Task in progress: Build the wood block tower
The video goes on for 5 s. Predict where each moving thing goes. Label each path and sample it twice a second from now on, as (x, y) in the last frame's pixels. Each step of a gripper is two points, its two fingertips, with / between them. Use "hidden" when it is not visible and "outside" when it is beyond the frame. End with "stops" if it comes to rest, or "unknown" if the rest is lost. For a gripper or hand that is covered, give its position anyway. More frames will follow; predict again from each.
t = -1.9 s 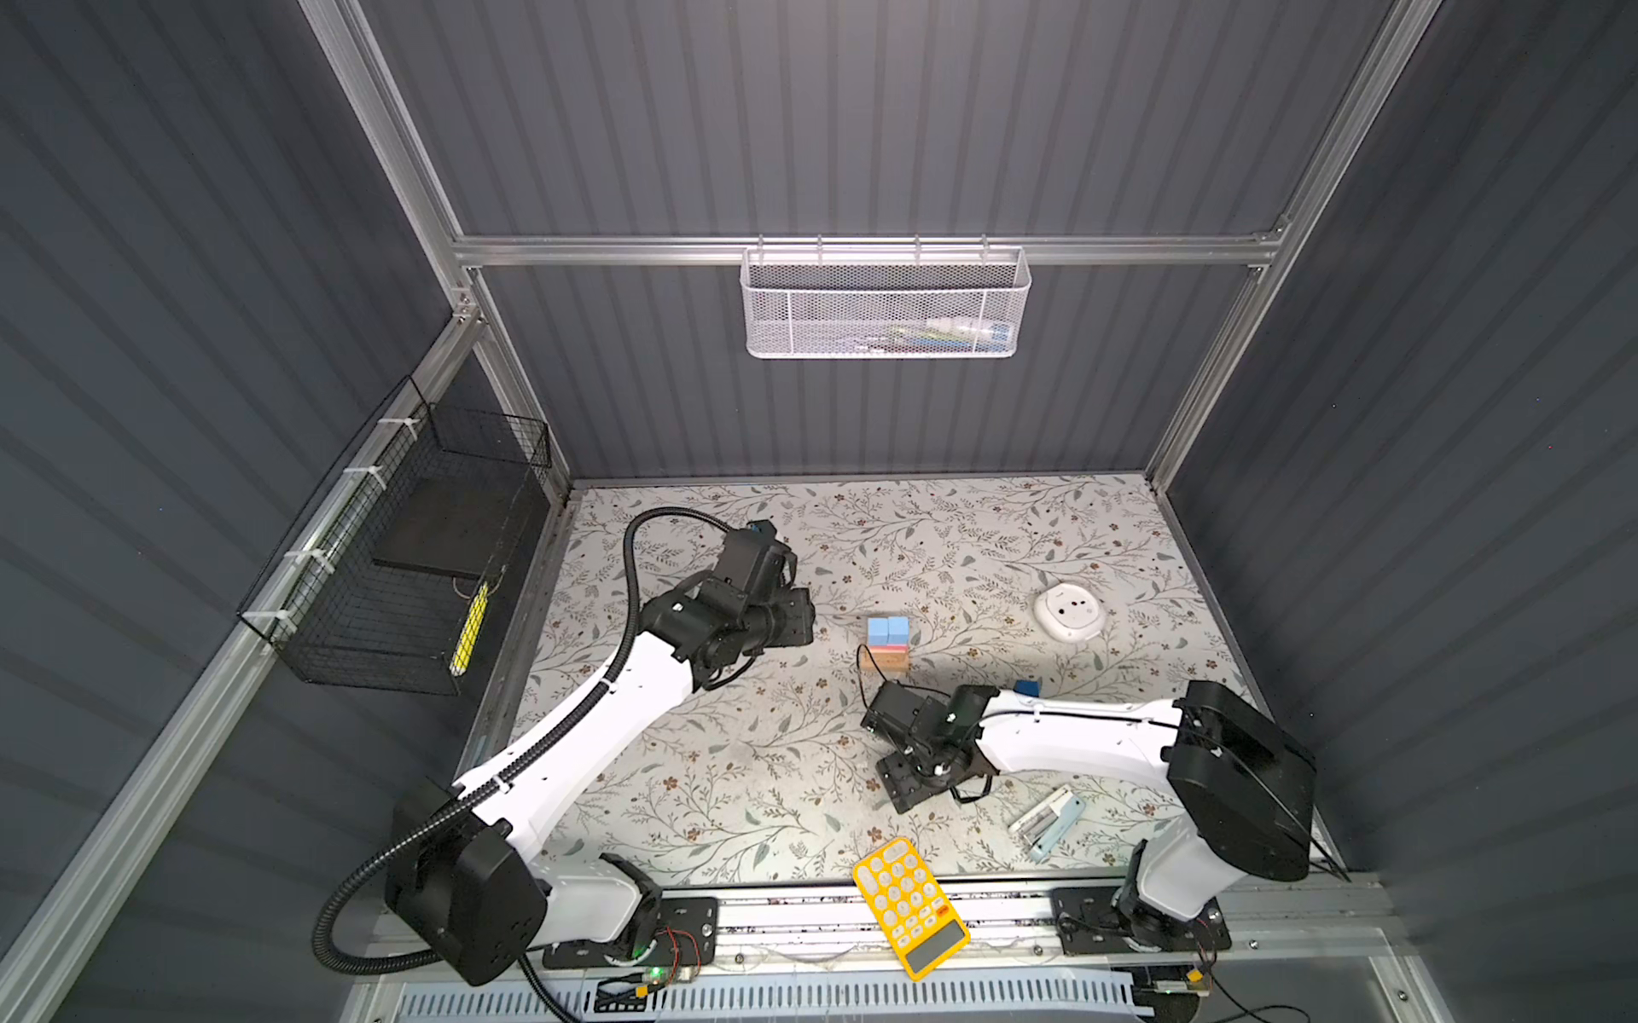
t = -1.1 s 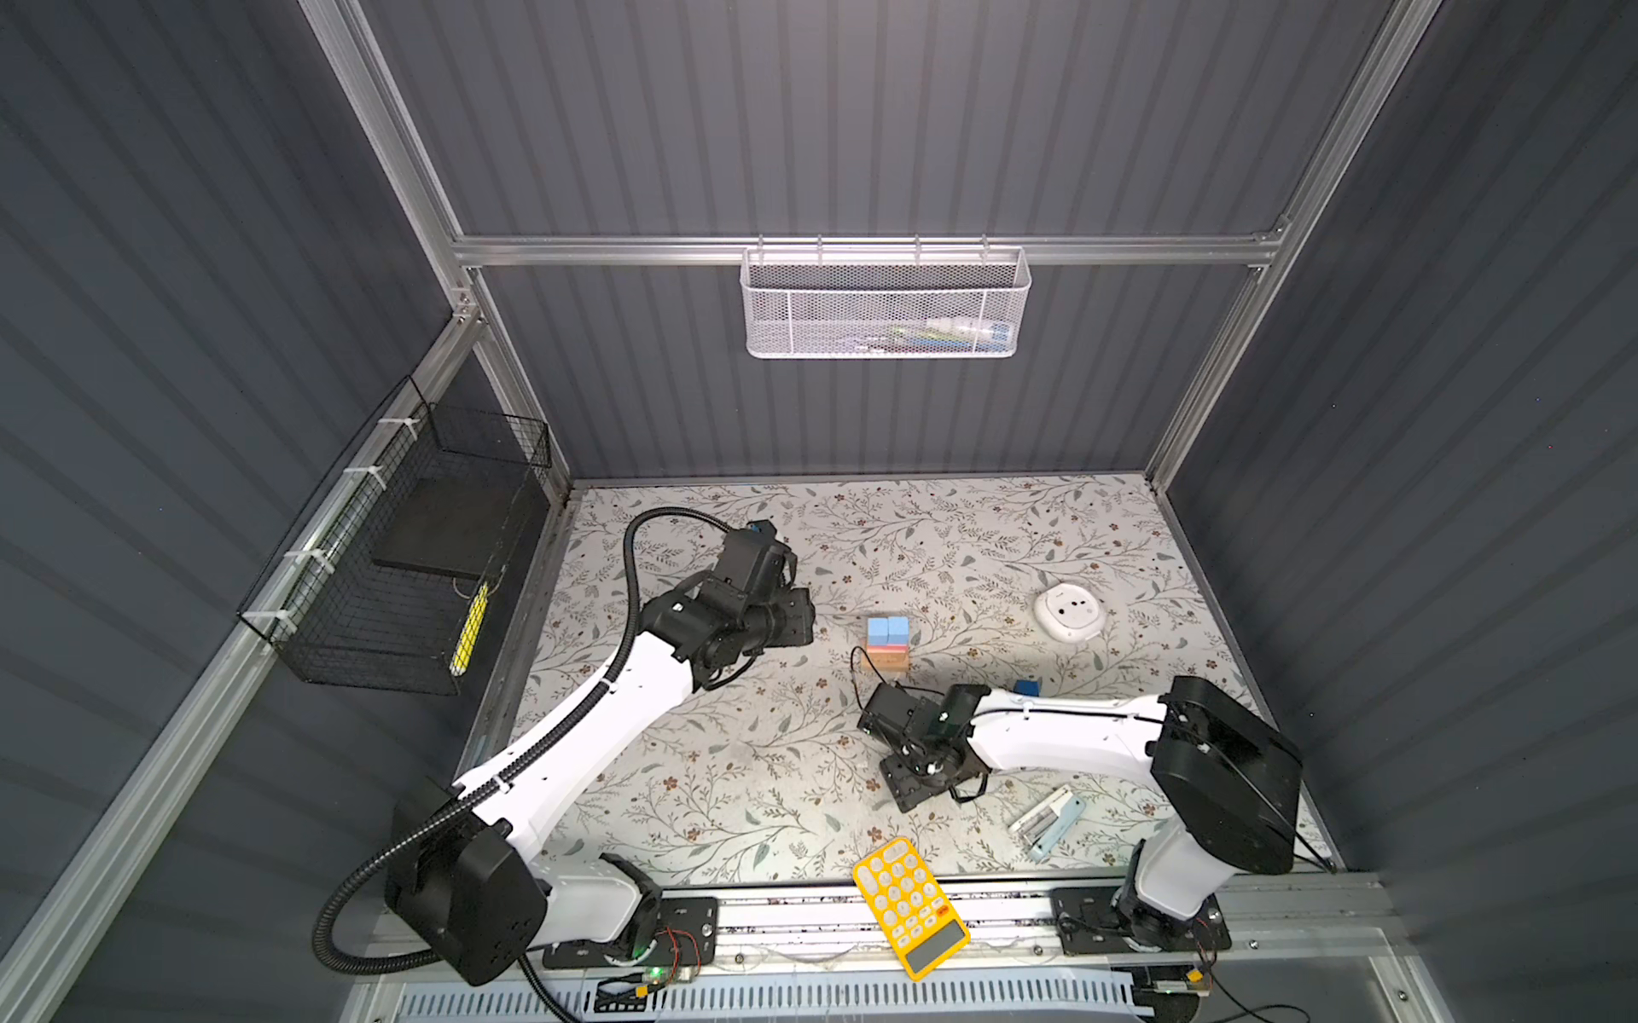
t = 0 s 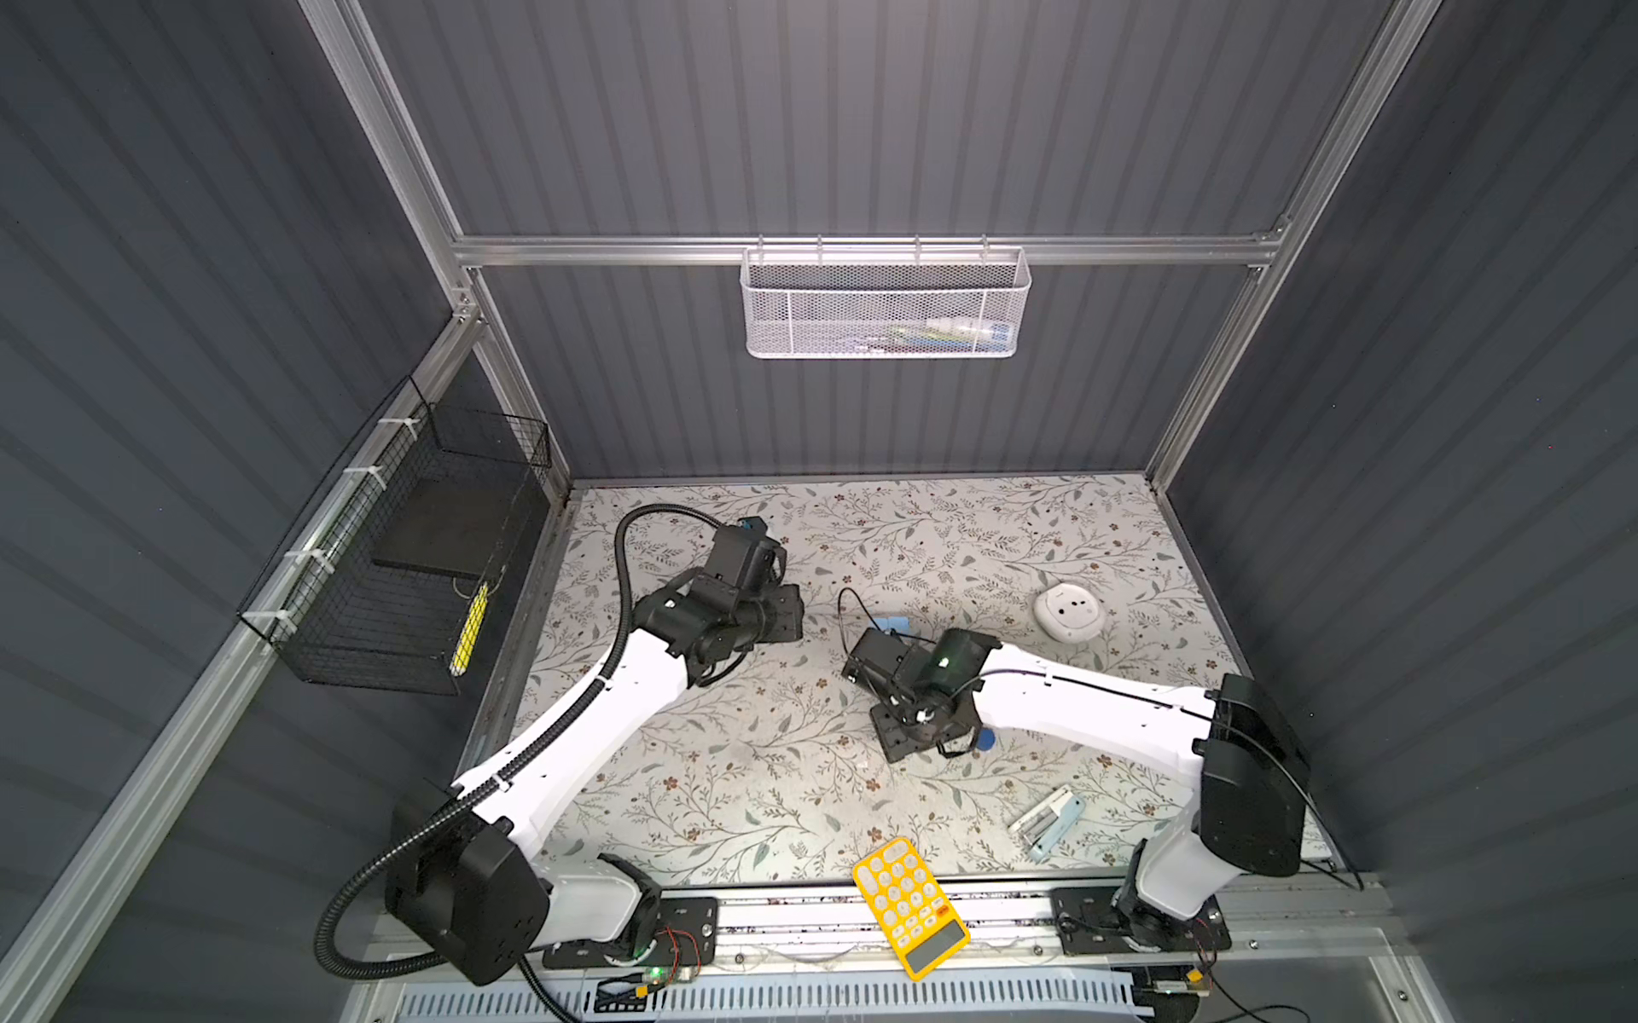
robot's left gripper: (765, 610)/(800, 608) (735, 600)/(769, 596) stops
robot's right gripper: (889, 740)/(931, 724) (894, 654)/(938, 651) (884, 616)/(927, 617) (877, 614)/(918, 616) (873, 612)/(914, 614) (872, 618)/(913, 618) stops

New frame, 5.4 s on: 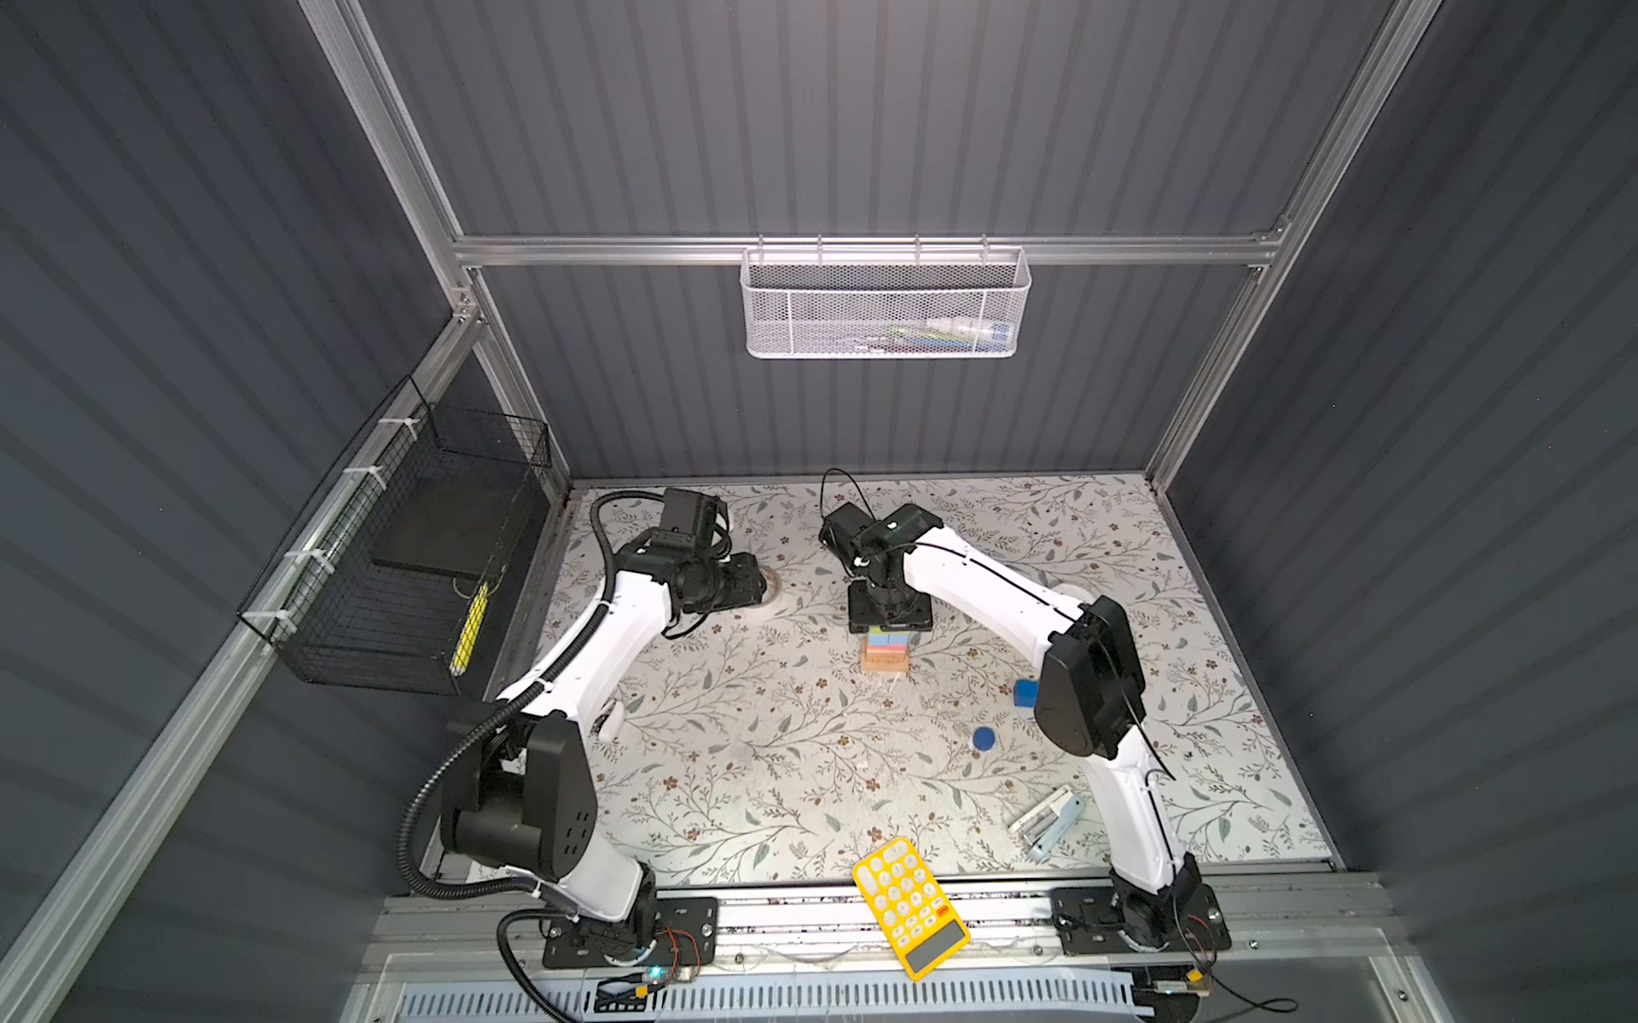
robot's left gripper: (734, 591)/(763, 585) (734, 592)/(764, 587) (737, 593)/(766, 587) (757, 606)/(783, 599) (790, 664)/(820, 660) (801, 687)/(838, 679) (820, 692)/(860, 682) (826, 676)/(866, 661) stops
robot's right gripper: (866, 628)/(911, 627) (863, 626)/(913, 625) (860, 618)/(916, 618) (889, 608)/(951, 615) (939, 625)/(1001, 640) (971, 623)/(1036, 645) (990, 629)/(1053, 654) stops

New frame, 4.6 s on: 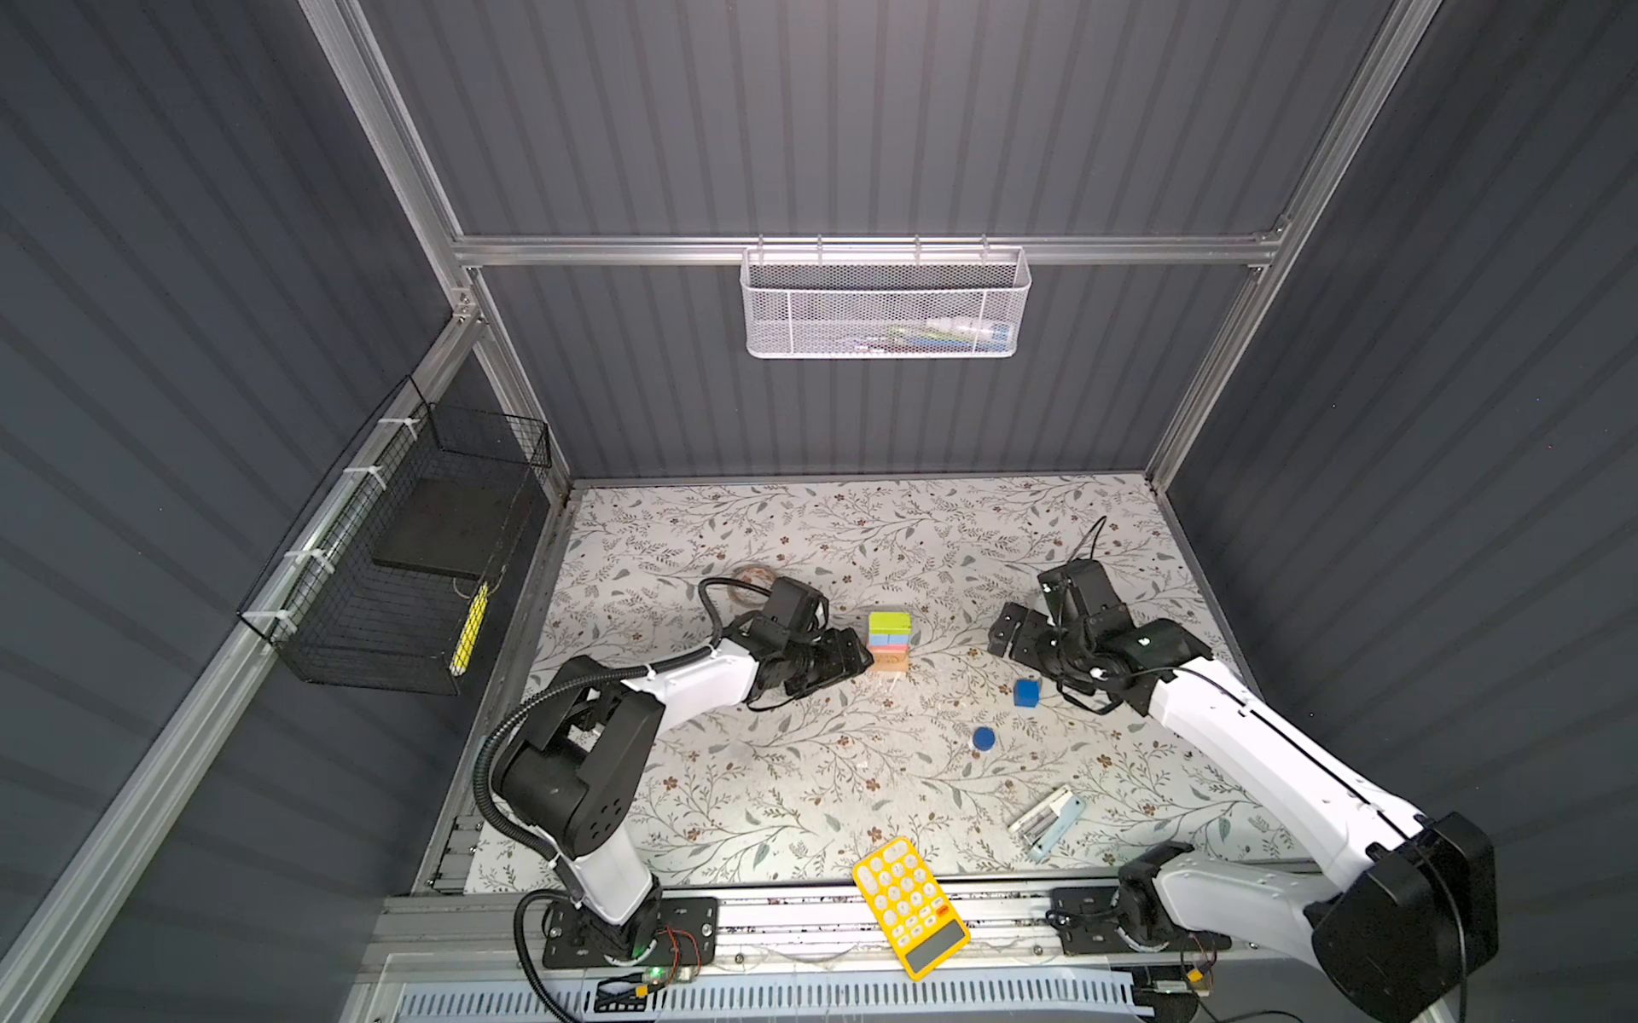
robot's left gripper: (834, 677)/(872, 661) (836, 671)/(875, 654) (837, 669)/(876, 652) (837, 670)/(876, 653) (838, 667)/(877, 650) (838, 666)/(877, 649) (838, 665)/(877, 648) (833, 655)/(873, 642) (814, 647)/(858, 639) (779, 625)/(830, 619) (765, 630)/(815, 622)
robot's right gripper: (992, 631)/(1053, 659) (992, 631)/(1053, 658) (993, 632)/(1054, 660) (993, 633)/(1053, 661) (992, 634)/(1053, 661) (992, 635)/(1052, 663) (991, 635)/(1052, 663) (993, 641)/(1054, 668) (999, 655)/(1065, 679) (1007, 669)/(1075, 689) (1010, 696)/(1071, 714)

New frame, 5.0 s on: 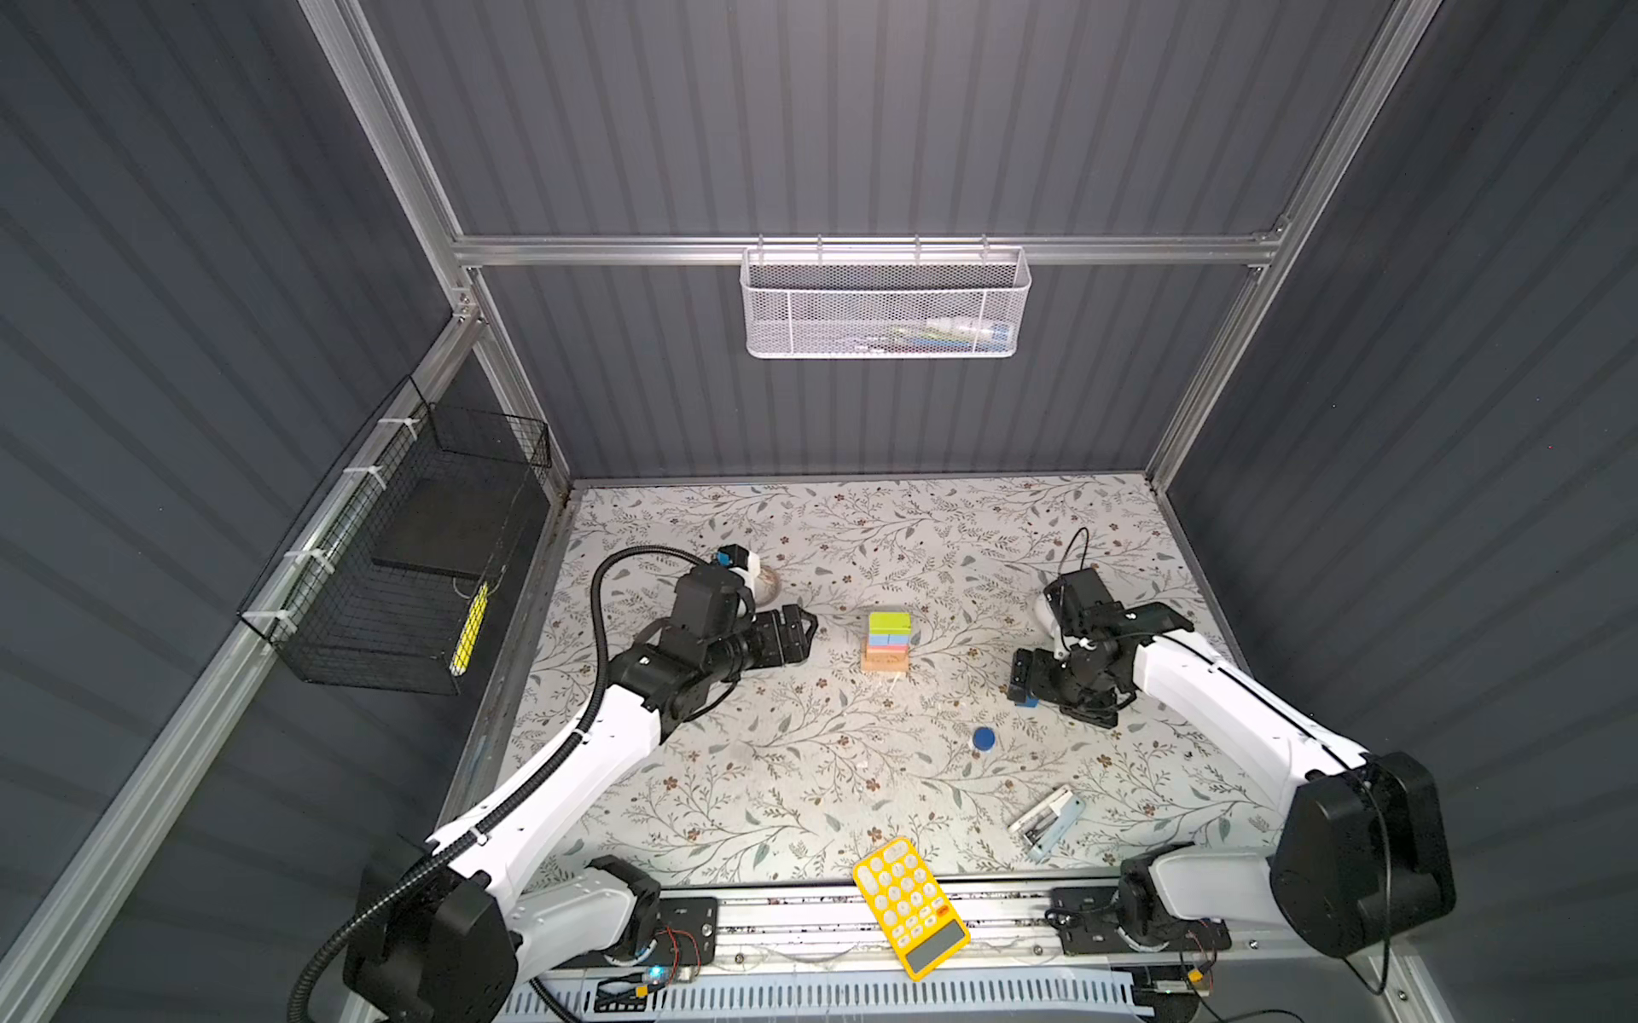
blue cube: (1026, 691) (1026, 691) (1026, 691) (1026, 691) (1026, 691) (1026, 691) (1011, 655) (973, 612) (934, 602) (907, 598) (895, 605)
robot's right gripper: (1010, 696)/(1071, 714) (1012, 698)/(1058, 710) (1014, 691)/(1052, 700) (1013, 690)/(1044, 697) (1014, 691)/(1040, 697) (1015, 691)/(1035, 695) (1004, 655)/(1025, 657) (953, 600)/(974, 600) (914, 593)/(935, 592) (885, 598)/(906, 597) (880, 606)/(901, 606)

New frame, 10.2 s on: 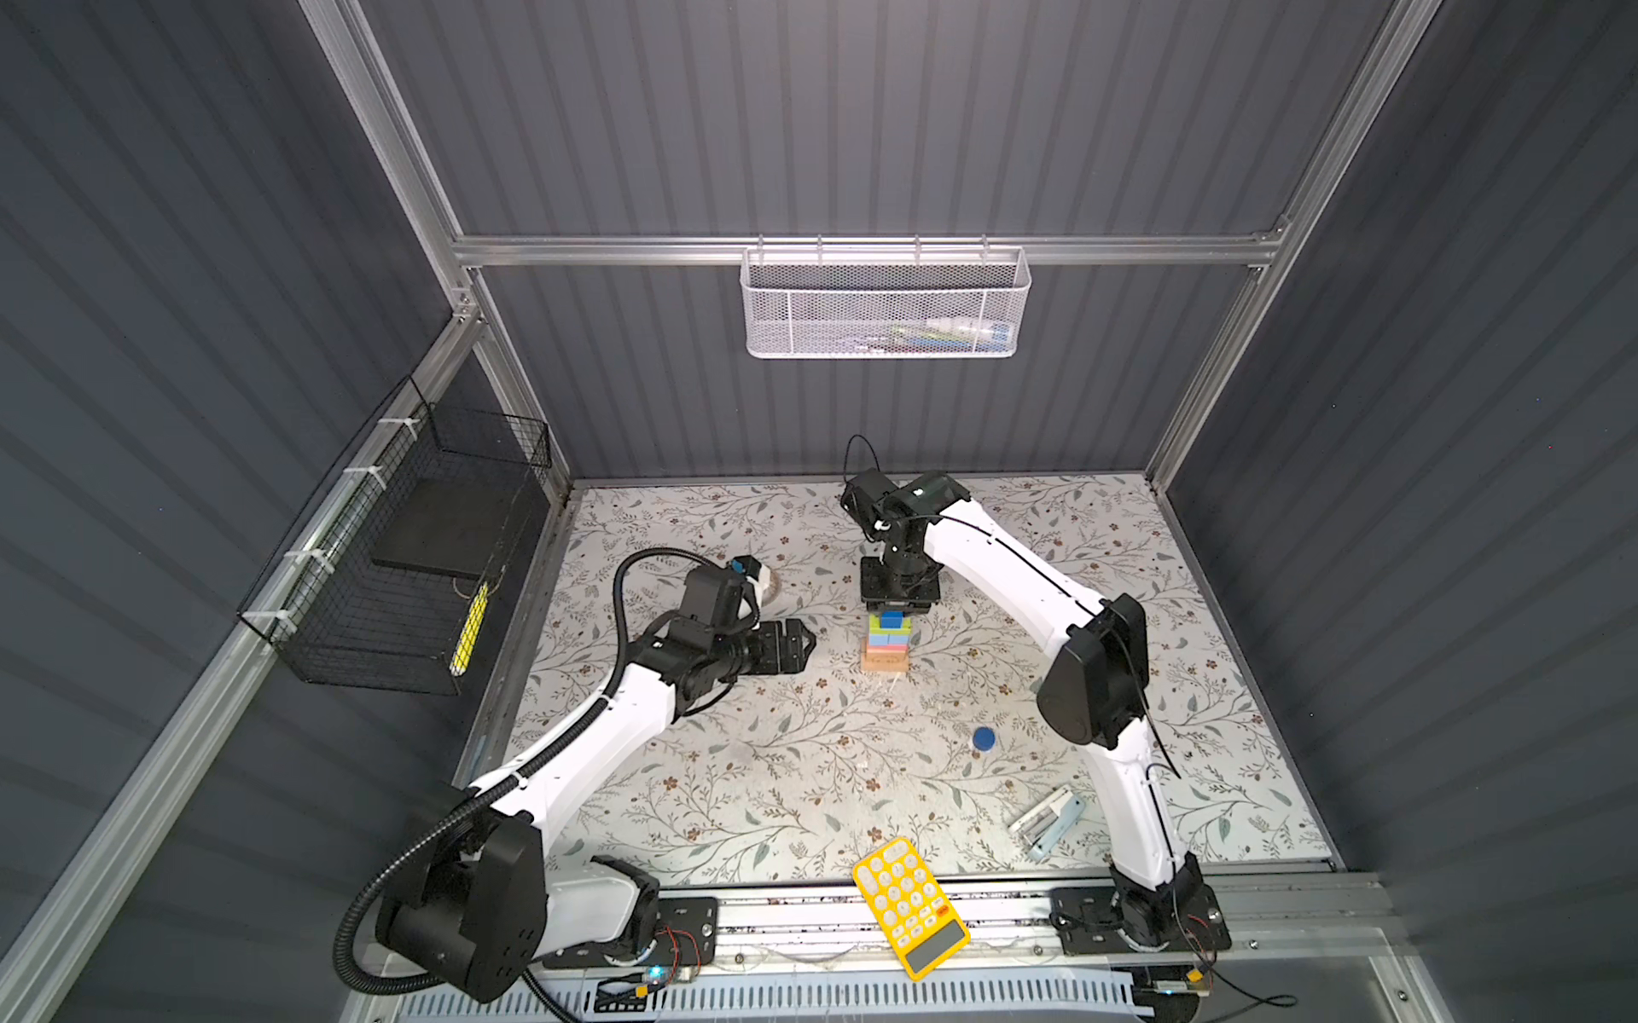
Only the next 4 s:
robot's left gripper: (762, 643)/(812, 641) (762, 643)/(812, 641) (760, 648)/(809, 647) (765, 624)/(810, 626) (830, 612)/(875, 627) (918, 634)/(961, 664) (963, 669)/(1004, 704) (970, 690)/(1011, 729) (971, 707)/(1010, 745)
robot's right gripper: (874, 613)/(902, 615) (868, 612)/(909, 614) (879, 569)/(938, 576) (942, 540)/(1013, 556) (1005, 512)/(1066, 545) (1080, 540)/(1132, 583) (1130, 567)/(1181, 618) (1154, 590)/(1199, 648) (1167, 599)/(1206, 659)

